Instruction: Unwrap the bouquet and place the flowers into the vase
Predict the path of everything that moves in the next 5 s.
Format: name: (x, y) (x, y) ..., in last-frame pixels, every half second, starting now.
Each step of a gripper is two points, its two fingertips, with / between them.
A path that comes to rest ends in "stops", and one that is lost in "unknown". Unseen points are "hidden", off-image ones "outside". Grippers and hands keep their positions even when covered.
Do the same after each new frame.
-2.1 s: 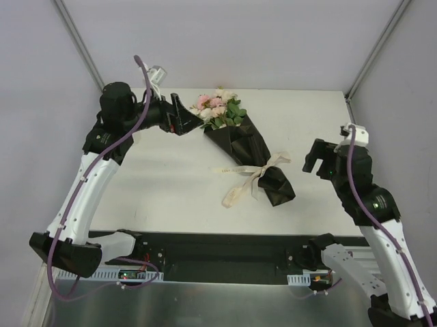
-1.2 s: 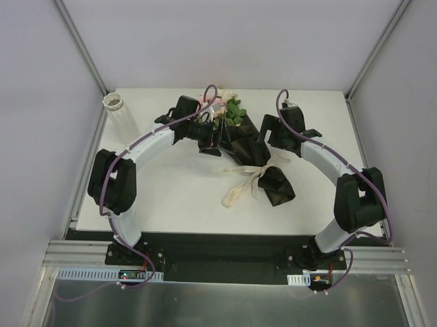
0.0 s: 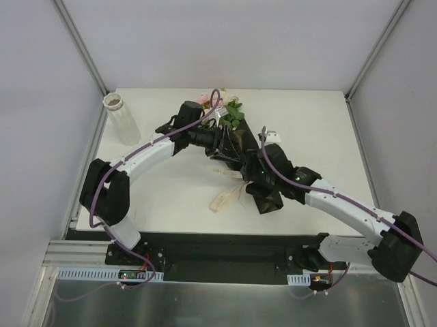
robot's left gripper: (236, 160)/(240, 158) (238, 167)/(242, 163) (237, 169)/(242, 164) (236, 174)/(240, 170) (238, 192)/(241, 190) (238, 192)/(241, 190) (237, 192)/(241, 190) (236, 192)/(242, 188) (235, 165)/(246, 163) (239, 184)/(249, 184) (236, 179)/(237, 179)
robot's right gripper: (243, 170)/(256, 170) (244, 184)/(252, 185) (244, 185)/(250, 186) (247, 184)/(247, 184) (249, 177)/(249, 177) (260, 158)/(260, 158) (278, 137)/(278, 137) (289, 137)/(289, 137) (302, 162)/(302, 162) (332, 142)/(332, 142) (334, 148)/(334, 148)

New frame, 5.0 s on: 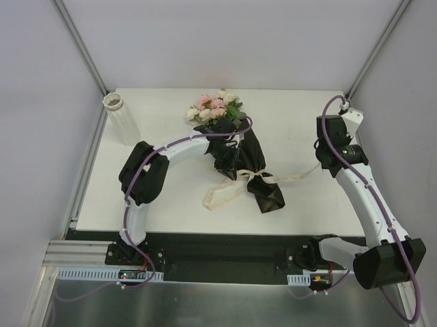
robot's left gripper: (235, 179)/(236, 179) (228, 164)/(228, 164) (227, 164)/(231, 165) (226, 163)/(231, 164) (227, 163)/(233, 165) (232, 167)/(242, 170) (253, 151)/(256, 151) (249, 155)/(250, 155) (245, 159)/(246, 159) (247, 151)/(250, 152) (253, 155)/(256, 156)
robot's right gripper: (333, 149)/(334, 149) (330, 160)/(331, 160) (263, 162)/(276, 162) (249, 173)/(252, 173) (238, 176)/(241, 175) (263, 172)/(264, 173) (265, 179)/(265, 179) (266, 175)/(267, 175) (258, 176)/(259, 176) (260, 178)/(261, 178) (262, 170)/(263, 170)

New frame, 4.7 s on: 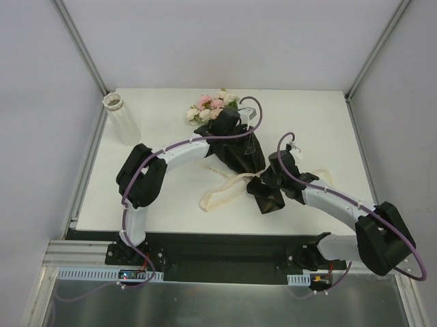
cream ribbon: (252, 184) (251, 185) (251, 185) (251, 185) (251, 185) (250, 185) (249, 180) (274, 174) (312, 175) (342, 193) (349, 200)
robot's left gripper: (252, 149)/(255, 150) (251, 155)/(254, 157) (249, 156)/(253, 158) (248, 156)/(252, 157) (248, 156)/(251, 158) stops
robot's right gripper: (262, 176)/(262, 176) (261, 167)/(262, 168) (258, 172)/(260, 174) (259, 172)/(261, 175) (259, 175)/(260, 175) (264, 174)/(264, 174) (280, 169)/(280, 169) (332, 164)/(332, 164) (423, 148)/(423, 148) outside outside

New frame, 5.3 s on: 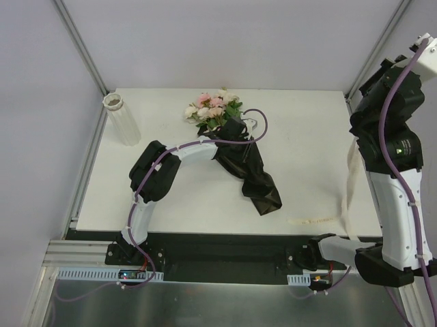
cream ribbon: (345, 191) (320, 170) (323, 182) (323, 184) (326, 186) (331, 188) (335, 188) stops
black wrapping paper: (244, 166) (244, 166) (244, 166) (244, 166) (244, 166) (244, 166) (244, 167) (244, 167) (245, 165) (252, 162) (262, 160)
robot's left gripper: (244, 156)/(248, 158) (244, 156)/(248, 158) (244, 156)/(248, 158) (244, 156)/(248, 158) (244, 156)/(248, 158) (244, 156)/(248, 158) (241, 153)/(250, 157) (216, 133)/(230, 137) (194, 133)/(209, 133) (203, 144)/(215, 143) (203, 147)/(215, 148)
robot's right gripper: (392, 73)/(392, 73) (389, 132)/(389, 132) (376, 169)/(376, 169) (319, 166)/(326, 173) (290, 166)/(297, 171) (315, 176)/(321, 182) (287, 163)/(305, 166) (270, 184)/(291, 180) (249, 190)/(268, 178) (265, 161)/(286, 161) (264, 165)/(290, 162)

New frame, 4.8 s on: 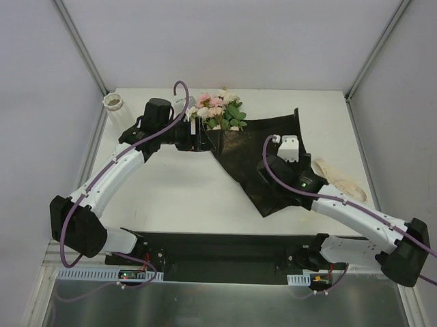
black wrapping paper: (260, 159) (267, 162) (267, 162) (267, 162) (265, 163) (253, 169) (244, 175) (244, 176) (244, 176) (245, 178) (247, 181)
robot's left gripper: (203, 146)/(215, 147) (205, 149)/(216, 149) (205, 150)/(217, 150) (206, 151)/(217, 151) (199, 148)/(211, 150) (184, 136)/(199, 140) (207, 158)/(218, 157) (211, 167)/(221, 164) (213, 170)/(222, 165) (214, 168)/(222, 163) (214, 166)/(222, 161)
robot's right gripper: (272, 170)/(298, 170) (274, 170)/(298, 171) (273, 165)/(291, 170) (266, 159)/(280, 165) (218, 182)/(231, 180) (210, 197)/(224, 189) (243, 167)/(266, 172) (246, 167)/(267, 174) (267, 192)/(288, 199) (282, 221)/(307, 227) (280, 215)/(302, 222)

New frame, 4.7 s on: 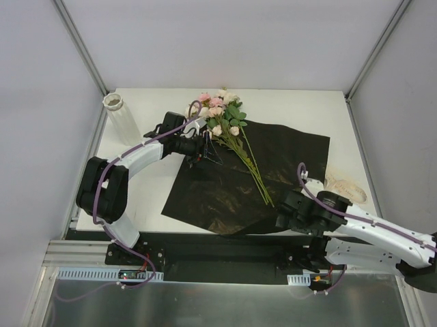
cream ribbon: (336, 188) (336, 188) (336, 188) (337, 189) (341, 193) stops
robot's left gripper: (214, 167)/(222, 162) (214, 166)/(222, 161) (214, 166)/(222, 161) (206, 152)/(217, 149) (184, 105)/(202, 109) (184, 124)/(202, 126) (189, 126)/(206, 129) (192, 128)/(209, 132) stops
robot's right gripper: (281, 223)/(306, 229) (284, 210)/(305, 216) (273, 218)/(291, 222) (248, 180)/(267, 187) (246, 121)/(259, 124) (245, 142)/(252, 141) (245, 145)/(251, 143) (247, 145)/(251, 144) (249, 146)/(250, 145) (251, 143)/(251, 143) (255, 127)/(255, 127)

